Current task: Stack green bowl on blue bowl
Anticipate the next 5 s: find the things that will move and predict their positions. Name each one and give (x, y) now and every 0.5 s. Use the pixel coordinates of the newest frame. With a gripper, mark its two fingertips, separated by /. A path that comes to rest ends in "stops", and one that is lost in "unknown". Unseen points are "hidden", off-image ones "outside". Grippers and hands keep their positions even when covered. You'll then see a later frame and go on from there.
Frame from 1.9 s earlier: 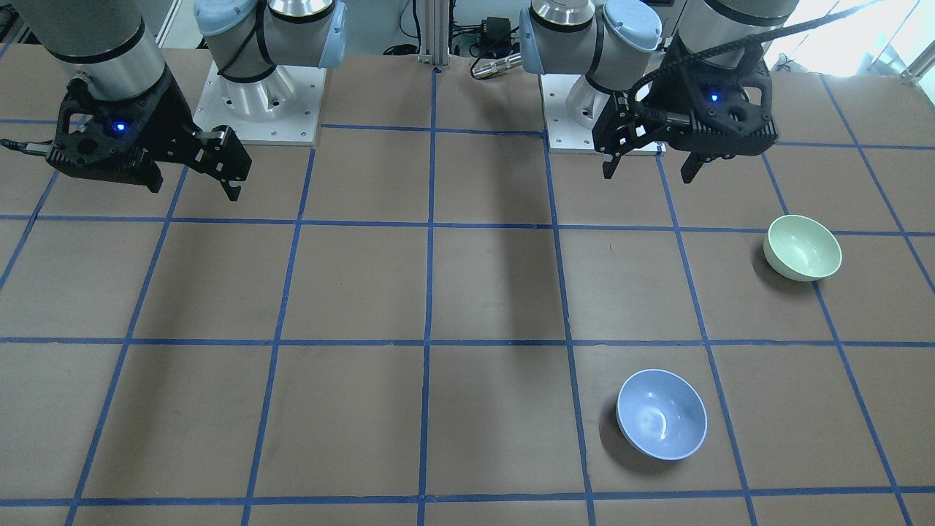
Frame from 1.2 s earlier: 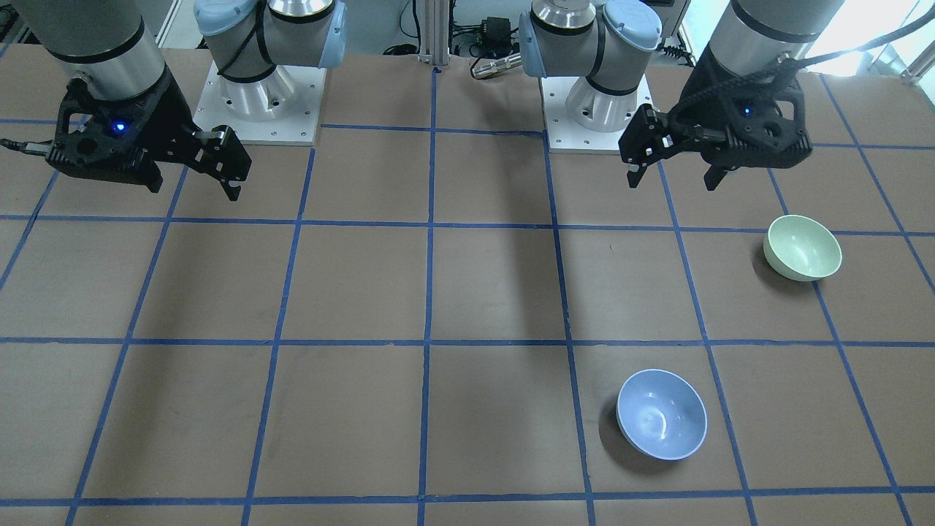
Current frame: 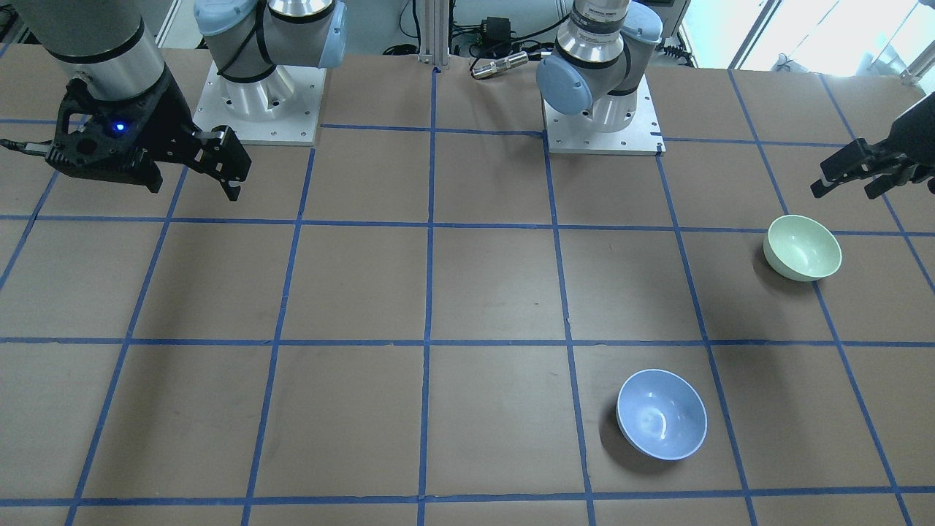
green bowl: (802, 248) (802, 248) (802, 248) (802, 248) (802, 248) (802, 248) (801, 248) (796, 246) (807, 243) (829, 240) (824, 264)
robot's left gripper: (864, 196)/(814, 195) (869, 216)/(824, 213) (865, 235)/(823, 232) (851, 250)/(813, 245) (840, 259)/(804, 251) (833, 260)/(798, 253) (820, 260)/(799, 256) (807, 257)/(802, 256) (811, 255)/(806, 254) (842, 252)/(838, 251) (860, 265)/(856, 264)

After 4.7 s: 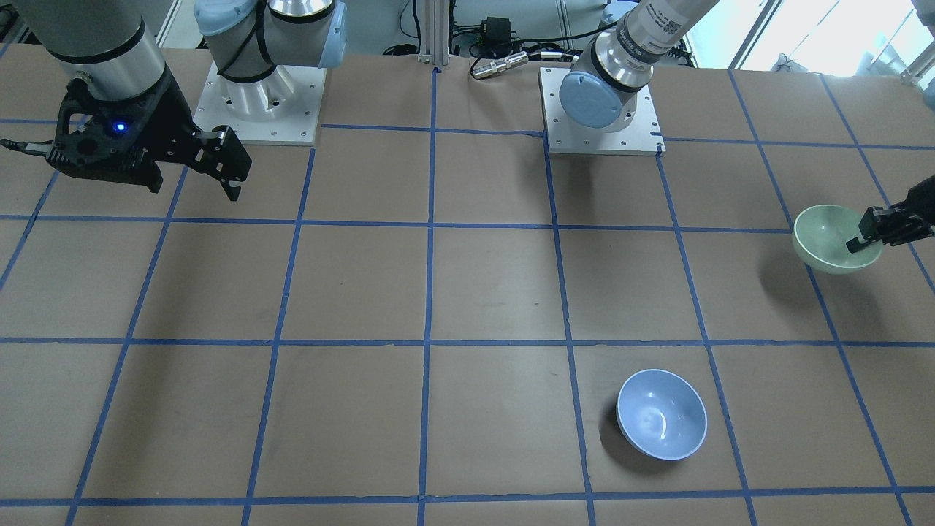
green bowl: (837, 240) (817, 276) (797, 313) (760, 347) (727, 378) (705, 398) (690, 410) (681, 413) (676, 413) (671, 413) (667, 413)
robot's left gripper: (851, 251)/(847, 251) (866, 278)/(862, 277) (834, 317)/(831, 317) (770, 352)/(767, 351) (735, 384)/(731, 384) (721, 404)/(718, 404) (705, 412)/(701, 412) (701, 412)/(698, 412) (719, 410)/(691, 411) (740, 396)/(692, 397) (725, 345)/(662, 346)

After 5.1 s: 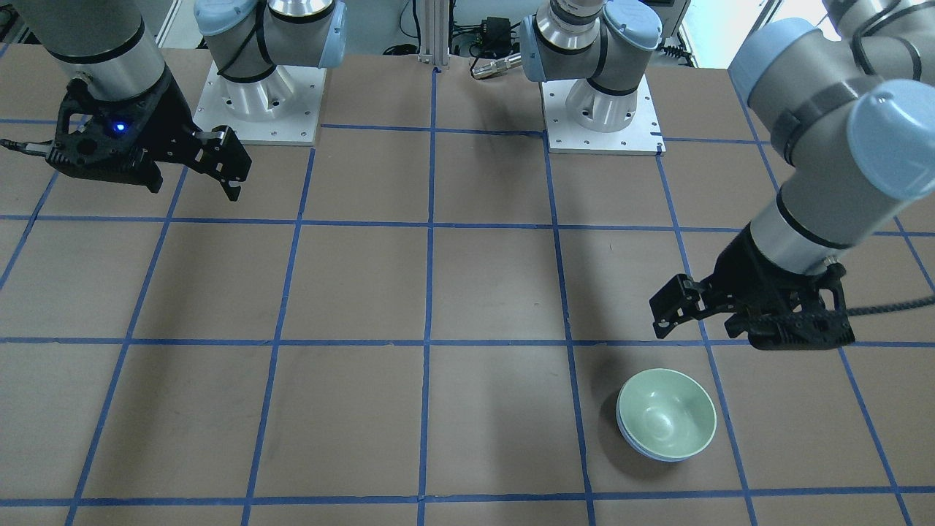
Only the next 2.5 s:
robot's left gripper: (722, 334)/(657, 334) (694, 238)/(623, 237) (694, 168)/(621, 167) (695, 163)/(622, 162) (694, 167)/(620, 166) (694, 170)/(620, 169)

